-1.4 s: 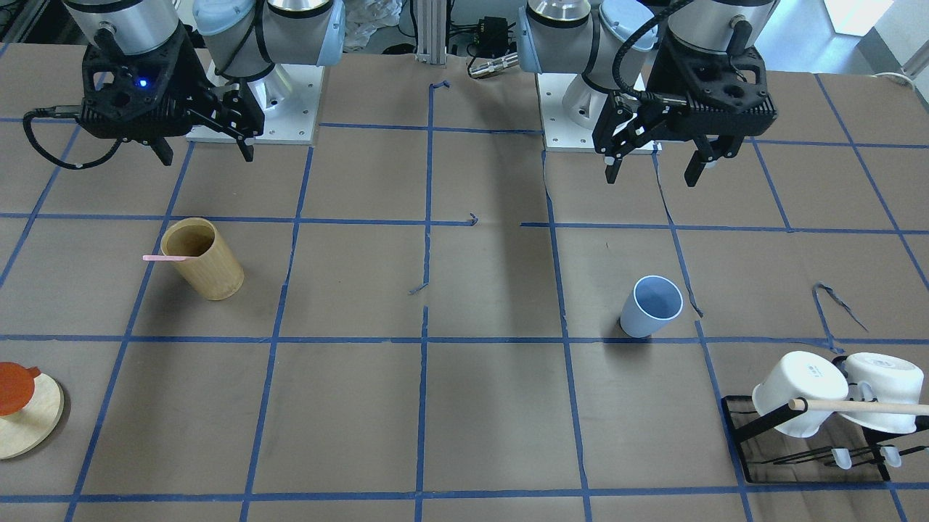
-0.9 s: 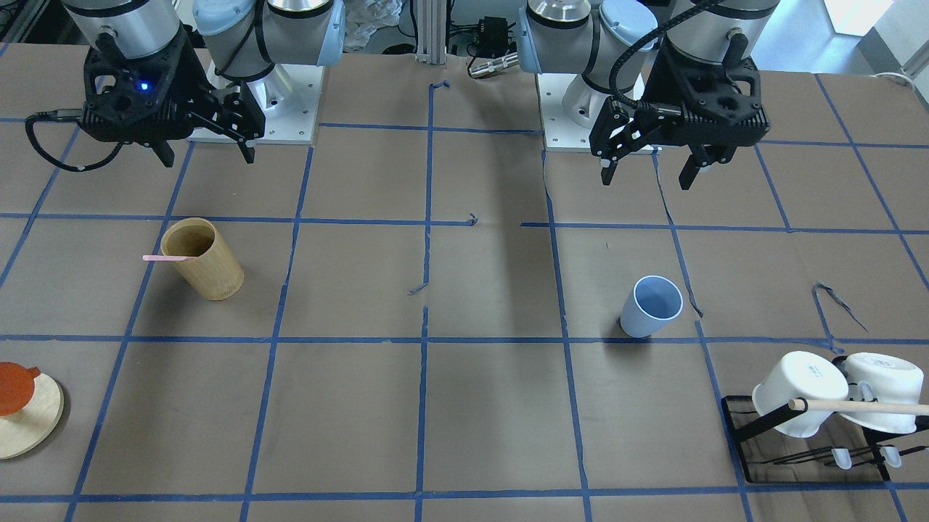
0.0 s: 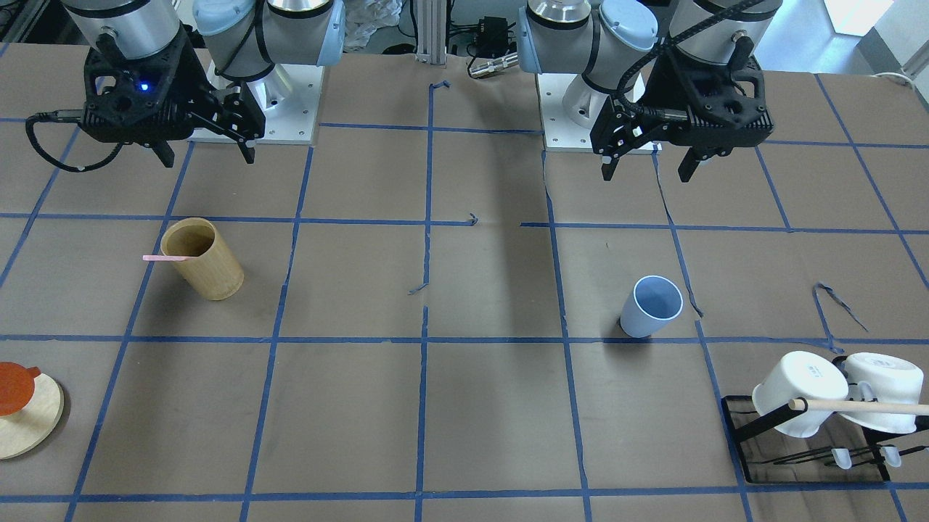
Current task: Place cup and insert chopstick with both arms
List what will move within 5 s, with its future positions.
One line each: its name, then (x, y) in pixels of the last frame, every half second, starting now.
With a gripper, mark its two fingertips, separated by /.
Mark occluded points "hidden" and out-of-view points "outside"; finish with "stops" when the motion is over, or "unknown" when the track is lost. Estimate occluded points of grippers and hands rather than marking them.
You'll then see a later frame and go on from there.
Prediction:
light blue cup: (650, 306) (650, 306) (650, 306) (650, 306) (650, 306) (650, 306) (622, 317) (585, 330) (549, 344) (491, 367) (452, 388)
pink chopstick: (173, 258) (173, 258) (173, 258) (173, 258) (173, 258) (173, 258) (172, 258) (171, 257) (170, 257) (168, 254) (153, 239)
robot's left gripper: (678, 178)/(608, 178) (679, 177)/(609, 177) (682, 183)/(612, 183) (731, 231)/(671, 236) (722, 283)/(670, 290) (703, 297)/(655, 303) (678, 308)/(659, 310) (657, 313)/(654, 313) (582, 338)/(579, 338) (511, 360)/(508, 361) (475, 384)/(473, 385)
robot's right gripper: (249, 160)/(175, 163) (248, 160)/(174, 163) (249, 160)/(175, 163) (245, 162)/(171, 164) (195, 203)/(122, 198) (175, 251)/(106, 243) (188, 266)/(127, 258) (173, 264)/(143, 259) (162, 260)/(151, 258) (158, 258)/(152, 257) (141, 244)/(134, 243)

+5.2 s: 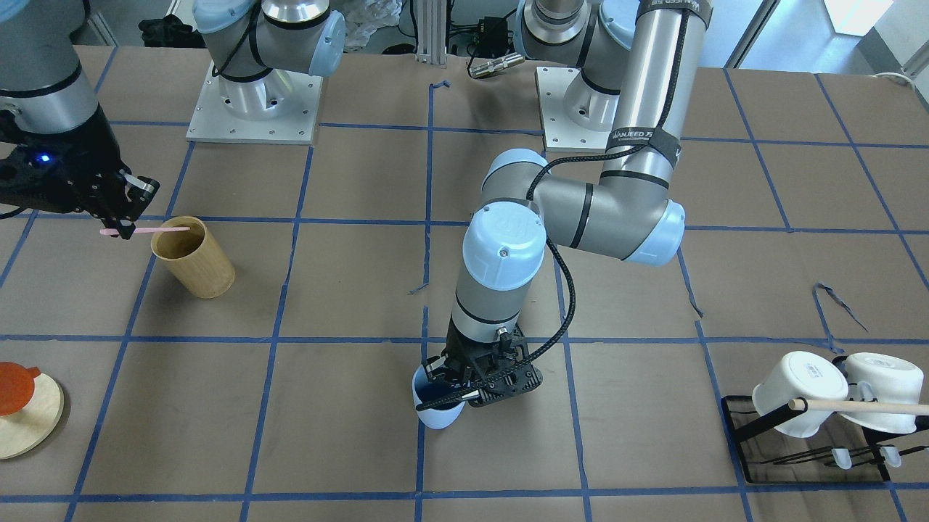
pink chopstick: (145, 231) (178, 251) (212, 271) (278, 295) (329, 317) (374, 338) (418, 360) (414, 379) (406, 398) (399, 416) (400, 417)
robot's left gripper: (466, 389)/(464, 389) (451, 387)/(446, 389) (485, 381)/(442, 387) (653, 299)/(582, 298) (716, 220)/(645, 221) (720, 231)/(648, 232) (717, 240)/(645, 243) (710, 240)/(638, 243) stops
robot's right gripper: (129, 235)/(122, 234) (109, 223)/(102, 222) (167, 262)/(160, 261) (270, 295)/(263, 295) (365, 298)/(357, 299) (417, 329)/(410, 330) (421, 349)/(413, 351) (422, 357)/(413, 359) (436, 333)/(368, 345) (351, 268)/(274, 269) (293, 214)/(222, 210)

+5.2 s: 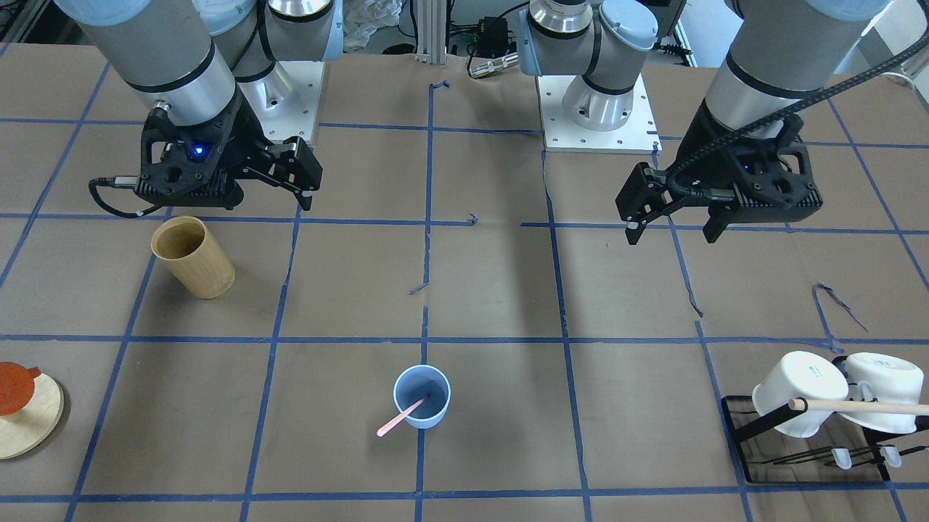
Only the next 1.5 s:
robot's right gripper: (303, 205)/(233, 204) (289, 171)/(219, 174) (275, 167)/(205, 170) (271, 164)/(200, 167)

